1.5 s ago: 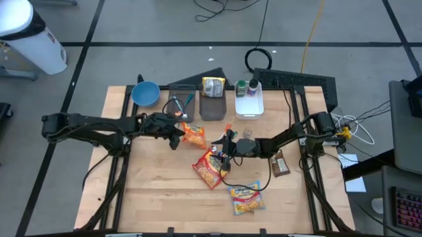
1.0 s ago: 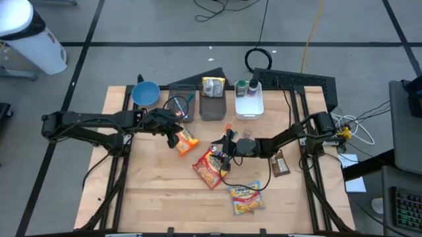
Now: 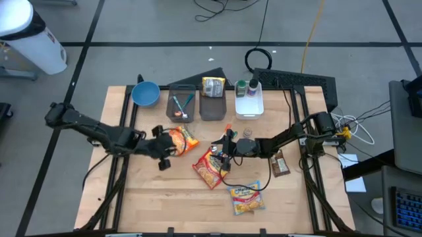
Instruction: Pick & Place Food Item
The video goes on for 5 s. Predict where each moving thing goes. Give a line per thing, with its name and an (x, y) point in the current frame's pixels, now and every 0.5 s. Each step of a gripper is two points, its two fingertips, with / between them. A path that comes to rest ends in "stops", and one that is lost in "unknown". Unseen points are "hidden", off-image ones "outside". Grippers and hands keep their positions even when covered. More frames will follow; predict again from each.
robot's left gripper: (177, 146)/(178, 149) (178, 153)/(179, 157) (181, 156)/(182, 160) (184, 159)/(187, 166) (186, 157)/(192, 169) (186, 160)/(193, 171) (183, 155)/(188, 167) (178, 152)/(183, 163) (177, 148)/(181, 158) (178, 149)/(181, 154) (178, 151)/(178, 151)
robot's right gripper: (210, 154)/(211, 144) (210, 156)/(211, 146) (214, 171)/(214, 159) (220, 176)/(219, 165) (228, 180)/(227, 168) (241, 172)/(240, 160) (243, 168)/(244, 156) stops

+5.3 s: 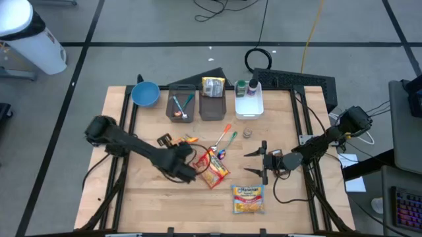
orange ramen packet: (183, 144) (189, 147) (195, 150) (201, 152) (204, 151) stops
robot's left gripper: (176, 147)/(176, 147) (179, 143)/(179, 143) (189, 146)/(189, 146) (198, 143)/(198, 143) (199, 141)/(199, 141) (201, 139)/(201, 139) (201, 139)/(201, 139) (201, 139)/(201, 139) (201, 139)/(201, 140) (201, 140)/(201, 140) (201, 145)/(202, 146)
robot's right gripper: (244, 169)/(244, 157) (243, 168)/(243, 156) (231, 161)/(231, 149) (216, 160)/(216, 148) (208, 159)/(208, 146) (207, 155)/(208, 143) (207, 153)/(208, 143) (207, 152)/(208, 143) (208, 149)/(208, 145) stops

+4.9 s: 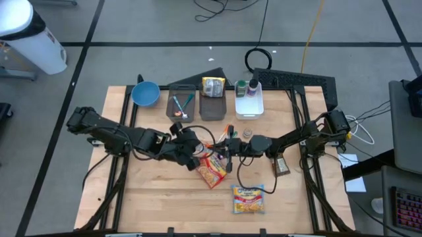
orange ramen packet: (205, 151) (207, 153) (208, 154) (208, 150) (205, 142) (205, 142) (205, 143) (205, 141) (204, 138) (204, 109) (208, 92)
robot's left gripper: (201, 141)/(201, 142) (202, 144)/(203, 150) (199, 145)/(199, 156) (202, 131)/(201, 142) (203, 135)/(203, 145) (205, 132)/(204, 140) (207, 133)/(207, 137) (207, 136)/(207, 136) (201, 131)/(201, 131) (202, 106)/(202, 106) (205, 80)/(205, 80)
robot's right gripper: (208, 147)/(208, 147) (208, 149)/(208, 149) (211, 153)/(211, 153) (210, 148)/(210, 148) (208, 139)/(208, 139) (207, 140)/(207, 140) (208, 140)/(208, 140) (207, 138)/(207, 138) (208, 139)/(208, 129) (215, 135)/(217, 121) (234, 136)/(236, 124)

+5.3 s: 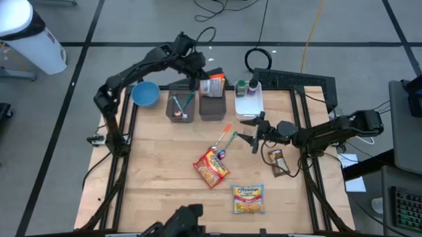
robot's left gripper: (209, 78)/(209, 79) (210, 79)/(210, 79) (210, 80)/(210, 81) (211, 84)/(211, 84) (212, 84)/(212, 85) (211, 87)/(211, 87) (211, 83)/(211, 84) (211, 83)/(211, 83) (211, 78)/(212, 82) (202, 74)/(206, 79) (204, 100)/(207, 106)

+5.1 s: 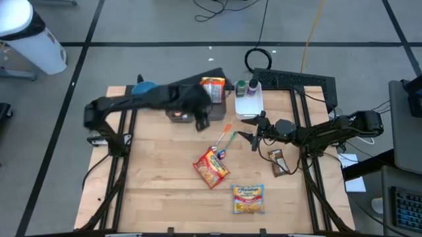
robot's left gripper: (206, 107)/(209, 113) (207, 137)/(209, 144) (203, 142)/(203, 149) (203, 143)/(203, 149) (203, 137)/(204, 144) (203, 130)/(204, 138) (182, 129)/(182, 137) (171, 137)/(170, 144) (183, 147)/(182, 154) (190, 147)/(191, 151) (195, 144)/(196, 147)
robot's right gripper: (237, 131)/(241, 121) (238, 135)/(240, 125) (237, 143)/(239, 134) (235, 140)/(237, 130) (235, 138)/(237, 128) (235, 134)/(238, 124) (235, 132)/(239, 123) (229, 144)/(230, 133) (226, 164)/(225, 152) (229, 170)/(230, 158) (226, 171)/(227, 159)

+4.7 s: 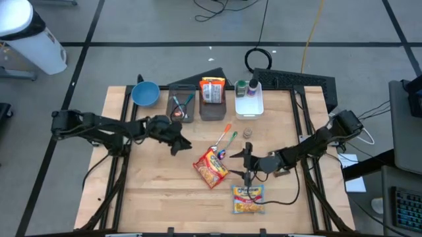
robot's left gripper: (191, 144)/(192, 148) (200, 145)/(201, 149) (206, 149)/(208, 152) (205, 153)/(207, 157) (205, 155)/(206, 158) (205, 155)/(206, 159) (205, 155)/(206, 159) (204, 156)/(206, 160) (205, 158)/(205, 160) (206, 158)/(206, 158) (205, 163)/(205, 163)
robot's right gripper: (229, 170)/(229, 158) (225, 170)/(226, 158) (224, 169)/(225, 157) (223, 164)/(225, 152) stops

